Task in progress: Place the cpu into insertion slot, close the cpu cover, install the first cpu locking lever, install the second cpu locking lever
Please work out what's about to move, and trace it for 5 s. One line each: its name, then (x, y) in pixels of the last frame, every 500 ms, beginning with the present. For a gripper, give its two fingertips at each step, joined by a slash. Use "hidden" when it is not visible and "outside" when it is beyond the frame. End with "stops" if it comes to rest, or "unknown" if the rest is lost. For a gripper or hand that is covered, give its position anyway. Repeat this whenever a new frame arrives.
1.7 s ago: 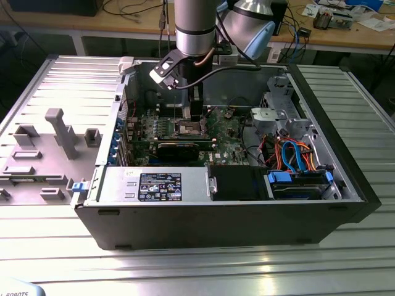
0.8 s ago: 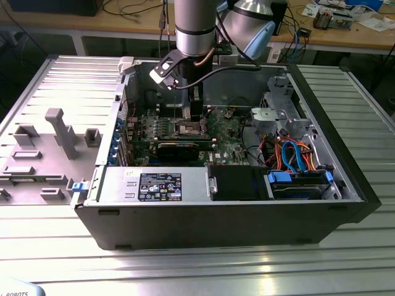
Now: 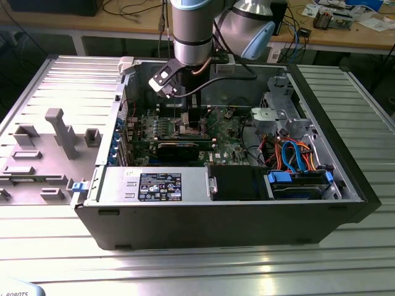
gripper: (193, 125)/(192, 114) (193, 129)/(192, 117) (192, 132)/(191, 120) (191, 133)/(191, 121) (191, 134)/(191, 122) (191, 134)/(191, 123) (191, 135)/(190, 123) (191, 135)/(190, 123) (191, 135)/(190, 122) stops

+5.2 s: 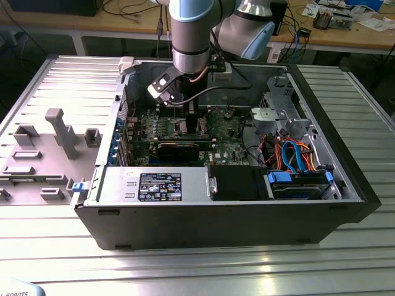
gripper: (191, 131)/(190, 118) (190, 128)/(190, 118) (190, 125)/(190, 121) (190, 123)/(190, 123) (190, 123)/(190, 123) (190, 123)/(190, 123) (190, 123)/(190, 123) (190, 120)/(190, 120) (190, 117)/(190, 117) (191, 113)/(191, 112) (191, 111)/(191, 111)

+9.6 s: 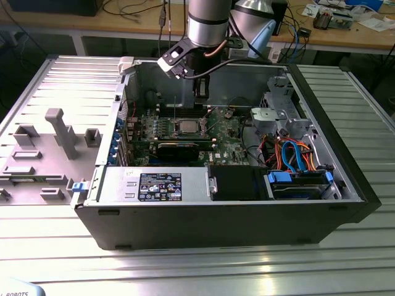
gripper: (198, 109)/(198, 109) (198, 109)/(198, 109) (198, 109)/(198, 109) (198, 109)/(198, 109) (199, 109)/(199, 109) (202, 109)/(202, 109) (203, 109)/(203, 109) (205, 109)/(205, 109) (205, 109)/(205, 109) (205, 109)/(205, 109) (211, 109)/(211, 109)

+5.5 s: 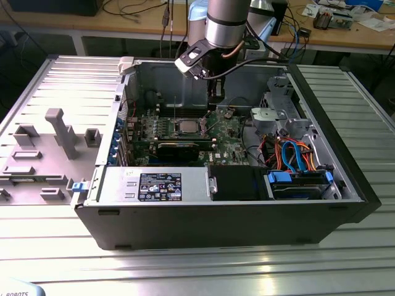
gripper: (211, 109)/(211, 109) (211, 109)/(211, 109) (212, 109)/(212, 109) (214, 109)/(214, 109) (214, 109)/(214, 109) (214, 109)/(214, 109) (215, 109)/(215, 109) (218, 110)/(218, 110) (221, 110)/(221, 110) (225, 110)/(225, 110) (228, 111)/(228, 111)

